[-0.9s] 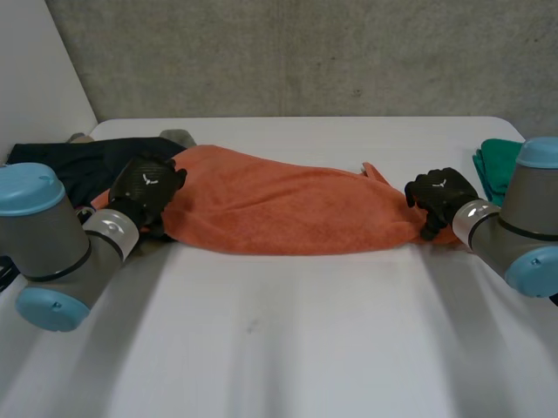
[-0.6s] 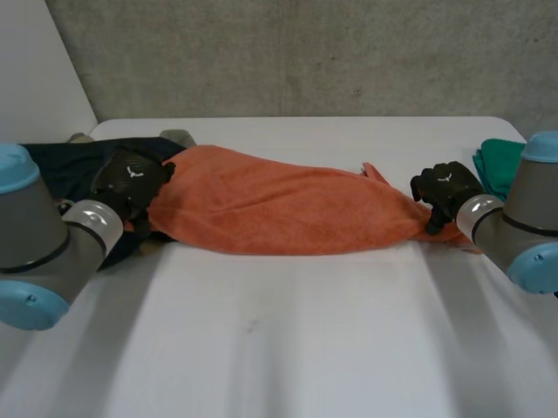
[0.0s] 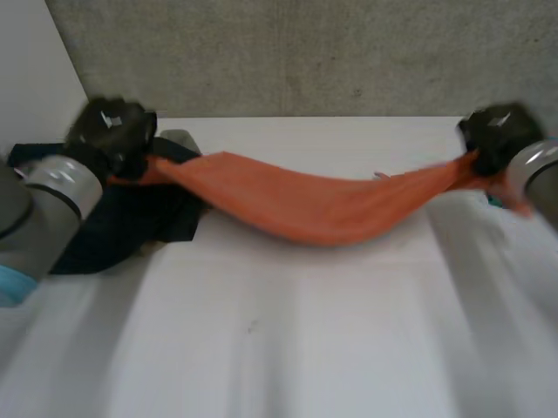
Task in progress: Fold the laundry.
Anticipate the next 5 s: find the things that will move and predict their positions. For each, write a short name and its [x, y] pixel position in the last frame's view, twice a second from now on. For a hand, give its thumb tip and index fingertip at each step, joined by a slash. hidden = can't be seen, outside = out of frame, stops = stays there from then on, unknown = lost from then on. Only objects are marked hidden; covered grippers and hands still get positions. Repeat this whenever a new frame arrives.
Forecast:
orange towel: [312, 202] [286, 235] [277, 238] [275, 234] [296, 231] [318, 196] [318, 53] [315, 166] [314, 212] [313, 214] [308, 210]
black trousers: [98, 202] [98, 202] [98, 202] [98, 202] [98, 202] [98, 202] [98, 202] [98, 202] [90, 200] [75, 185] [78, 176]
grey cloth: [170, 172] [170, 172] [170, 172] [170, 172] [170, 172] [170, 172] [170, 172] [170, 172] [164, 172] [153, 175] [150, 176]
beige garment: [139, 213] [139, 213] [139, 213] [139, 213] [139, 213] [139, 213] [139, 213] [139, 213] [134, 215] [128, 220] [126, 222]
left robot hand: [133, 176]/[146, 159] [164, 167]/[174, 150] [165, 176]/[174, 156] [171, 165]/[178, 147] [161, 186]/[173, 168] [173, 199]/[190, 181] outside [153, 179]/[176, 136] [142, 186]/[159, 156] [104, 168]/[113, 142] [121, 204]/[139, 163]
right robot hand: [481, 171]/[469, 150] [450, 132]/[439, 110] [446, 227]/[428, 186] [427, 261]/[412, 228] [527, 188]/[513, 167] [548, 187]/[528, 172] outside [504, 226]/[490, 206] [498, 232]/[484, 211] [488, 234]/[474, 213] [498, 204]/[484, 181]

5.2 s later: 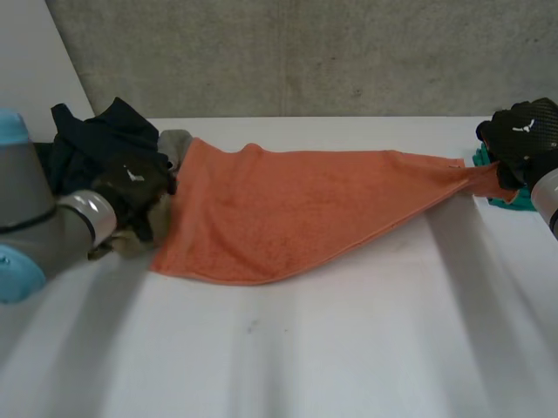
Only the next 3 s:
orange towel: [305, 207] [305, 207] [336, 233] [331, 246] [332, 243] [336, 238] [340, 246]
left robot hand: [146, 239]/[173, 190] [185, 277]/[208, 240] [158, 299]/[183, 275] [171, 306]/[200, 263] [184, 332]/[213, 280] [174, 303]/[193, 267] [148, 336]/[181, 305]
right robot hand: [507, 184]/[493, 160] [508, 181]/[493, 159] [548, 280]/[521, 257] [506, 242]/[488, 227] [500, 228]/[484, 214] [509, 242]/[494, 227] [555, 305]/[535, 289]

